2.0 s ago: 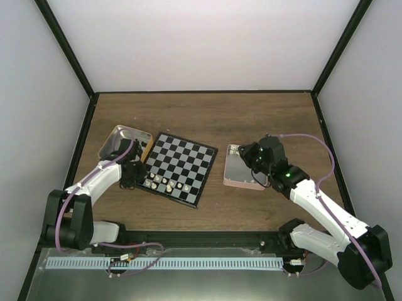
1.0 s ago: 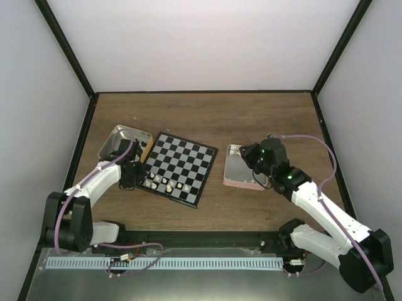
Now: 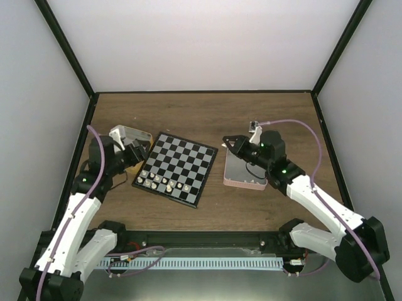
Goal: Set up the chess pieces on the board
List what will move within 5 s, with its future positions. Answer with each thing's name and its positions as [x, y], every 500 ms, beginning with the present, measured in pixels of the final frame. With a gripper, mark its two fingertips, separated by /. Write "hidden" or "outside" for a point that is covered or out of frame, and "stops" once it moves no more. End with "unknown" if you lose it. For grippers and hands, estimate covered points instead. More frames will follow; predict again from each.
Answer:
white chess piece: [224, 145] [208, 154] [203, 156] [202, 156] [202, 156] [202, 158] [204, 161] [205, 163] [204, 167] stops
left gripper: [145, 142]/[150, 146] [185, 149]/[189, 152] [201, 157]/[205, 165] [201, 154]/[204, 161] [201, 154]/[204, 159] [201, 157]/[204, 161] [202, 161]/[204, 165] [202, 164]/[204, 168] [202, 167]/[204, 171] stops
right gripper: [223, 139]/[225, 145] [208, 149]/[209, 154] [203, 151]/[204, 156] [202, 151]/[203, 157] [202, 151]/[203, 157] [202, 151]/[203, 156] [202, 151]/[203, 155] [203, 152]/[204, 155] [205, 159]/[206, 163] stops

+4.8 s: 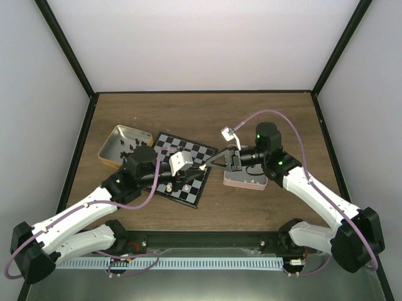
white chess piece: [203, 167] [202, 165] [200, 163] hidden hidden hidden hidden hidden [177, 193] stops
left gripper: [201, 166]/[204, 172] [198, 163]/[205, 174] [177, 147]/[180, 153] [147, 125]/[149, 128] [137, 118]/[139, 121] [138, 119]/[140, 121] [142, 121]/[145, 124] [149, 124]/[151, 128] [155, 128]/[158, 132] [165, 132]/[168, 137] [169, 135]/[172, 139]
right gripper: [205, 161]/[206, 165] [205, 160]/[205, 164] [203, 160]/[203, 165] [184, 185]/[187, 188] [176, 192]/[180, 194] [174, 191]/[179, 194] [185, 184]/[189, 187] [207, 168]/[210, 174] [230, 153]/[231, 160] [234, 147]/[236, 155] [234, 145]/[237, 152]

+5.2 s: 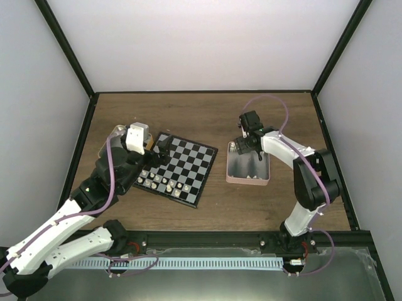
white chess piece: [232, 148] [232, 148] [234, 147] [219, 159] [226, 152] [226, 152] [226, 152] hidden hidden hidden [205, 149]
white chess piece: [254, 177] [254, 177] [241, 181] [228, 175] [224, 166] [227, 167] [227, 167] [227, 167] [227, 167] [227, 167] hidden
pink metal tin: [248, 164] [248, 164] [241, 166] stops
left gripper: [170, 135]/[173, 140] [172, 135]/[174, 140] [172, 135]/[174, 140] [174, 138]/[176, 143] [177, 139]/[178, 144] [180, 140]/[182, 145] [181, 140]/[183, 145] [181, 140]/[183, 145] [181, 140]/[183, 145] [185, 140]/[187, 145] [196, 140]/[198, 144]
right gripper: [235, 144]/[237, 150] [232, 145]/[235, 152] [237, 144]/[240, 152] [247, 154]/[247, 160] [252, 162]/[250, 167] [248, 154]/[247, 160] [227, 151]/[227, 158] [224, 149]/[224, 157] [223, 149]/[224, 156] [219, 150]/[220, 155] [208, 149]/[208, 153]

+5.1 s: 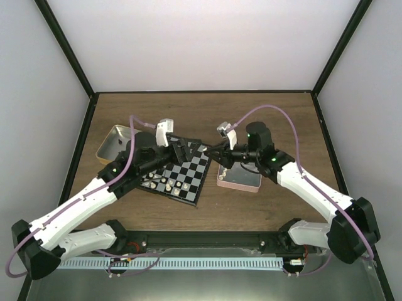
white chess piece: [205, 149] hidden hidden [203, 144] [202, 138] [202, 137] [202, 138] [202, 139] [200, 157] [197, 193] hidden
left gripper: [199, 140]/[201, 144] [204, 144]/[205, 148] [204, 140]/[205, 145] [201, 136]/[202, 140] [201, 132]/[202, 136] [202, 132]/[203, 136] [202, 132]/[202, 136] [201, 133]/[202, 137] [168, 145]/[172, 149] [137, 141]/[142, 144] [131, 145]/[137, 148]
right gripper: [205, 149]/[205, 153] [203, 148]/[203, 152] [202, 145]/[202, 149] [205, 144]/[205, 147] [203, 138]/[203, 141] [203, 136]/[203, 139] [203, 137]/[202, 141] [203, 138]/[201, 142] [202, 154]/[202, 158] [195, 191]/[198, 193] [191, 194]/[195, 196]

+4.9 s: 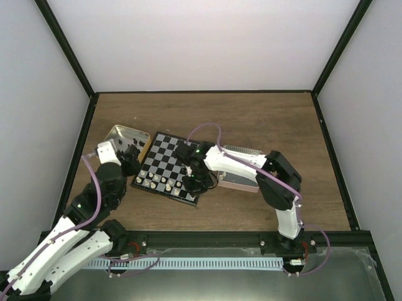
white chess piece: hidden hidden hidden hidden hidden hidden hidden hidden [205, 157] [198, 159] [193, 159]
left gripper: [131, 145]/[138, 148] [128, 145]/[133, 148] [128, 145]/[133, 148] [133, 145]/[139, 149] [148, 146]/[153, 151] [156, 146]/[159, 151] [159, 145]/[162, 151] [170, 147]/[172, 151] [188, 154]/[191, 158] [192, 157]/[195, 162] [193, 159]/[196, 163]
right gripper: [191, 194]/[195, 196] [189, 193]/[194, 195] [188, 189]/[193, 190] [199, 169]/[202, 174] [228, 164]/[228, 169] [224, 164]/[225, 169] [225, 165]/[227, 169] [223, 152]/[223, 157] [206, 153]/[208, 158] [198, 155]/[199, 160] [193, 156]/[194, 161]

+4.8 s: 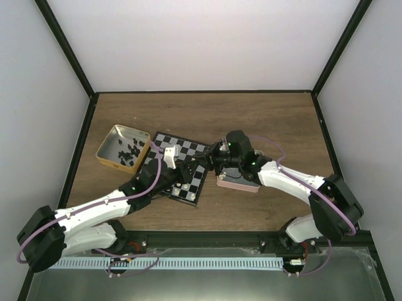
white chess piece: [193, 159] [191, 159] [190, 160] hidden hidden hidden hidden [161, 187] stops
left gripper: [194, 159]/[197, 164] [191, 159]/[194, 163] [188, 160]/[191, 163] [178, 170]/[180, 173] [165, 183]/[167, 186] [160, 187]/[163, 189] stops
right gripper: [193, 156]/[195, 161] [191, 156]/[193, 161] [195, 151]/[200, 163] [205, 147]/[212, 160] [215, 146]/[222, 156] [216, 148]/[223, 157] stops

